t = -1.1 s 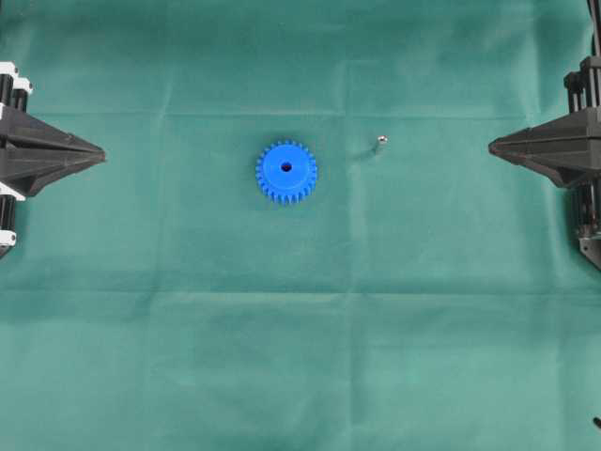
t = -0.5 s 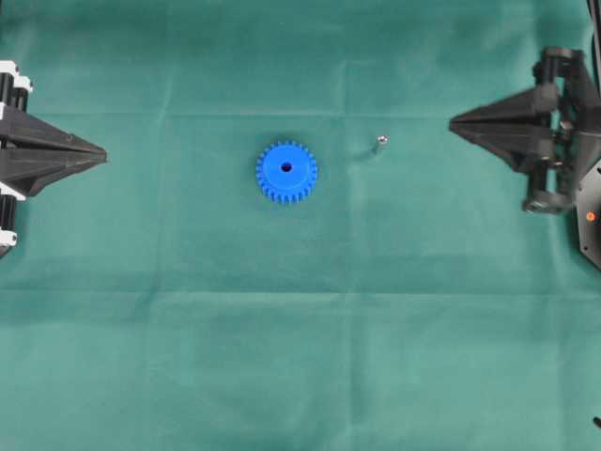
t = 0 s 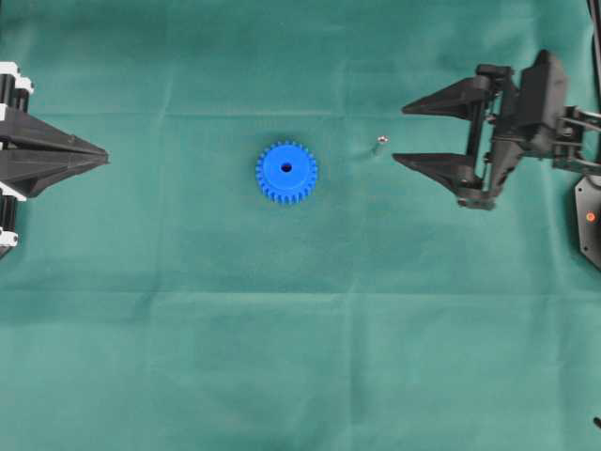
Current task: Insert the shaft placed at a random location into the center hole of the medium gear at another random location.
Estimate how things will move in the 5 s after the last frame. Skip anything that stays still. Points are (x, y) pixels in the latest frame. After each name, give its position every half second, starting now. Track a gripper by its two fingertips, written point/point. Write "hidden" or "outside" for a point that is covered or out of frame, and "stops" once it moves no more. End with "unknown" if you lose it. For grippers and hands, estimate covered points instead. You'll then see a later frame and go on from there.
small metal shaft: (380, 145) (380, 145) (380, 144) (380, 144) (382, 137) (372, 133) (351, 135) (304, 149) (285, 155) stops
robot's right gripper: (389, 158)/(398, 104) (369, 164)/(382, 117) (368, 158)/(379, 120) (372, 143)/(374, 135) (372, 134)/(374, 126) (378, 127)/(380, 119) (350, 129)/(352, 120) (287, 150)/(288, 142) (273, 152)/(275, 144) (273, 158)/(275, 150) (272, 157)/(274, 148)

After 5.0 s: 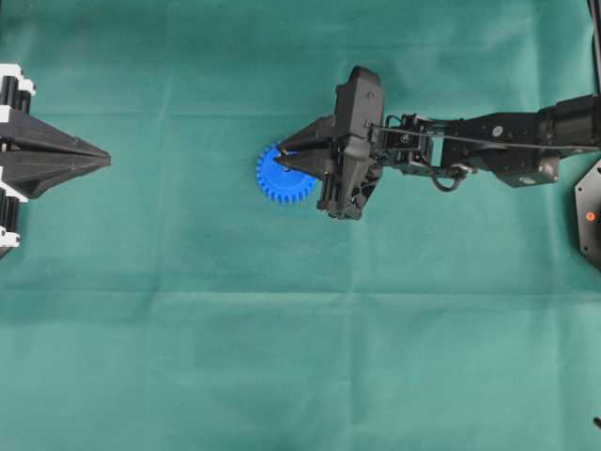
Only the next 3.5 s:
robot's right gripper: (272, 157)/(273, 148) (273, 150)/(274, 141) (275, 155)/(276, 147) (273, 158)/(275, 150) (276, 164)/(277, 156) (274, 165)/(275, 158) (272, 176)/(277, 147) (271, 181)/(279, 132)

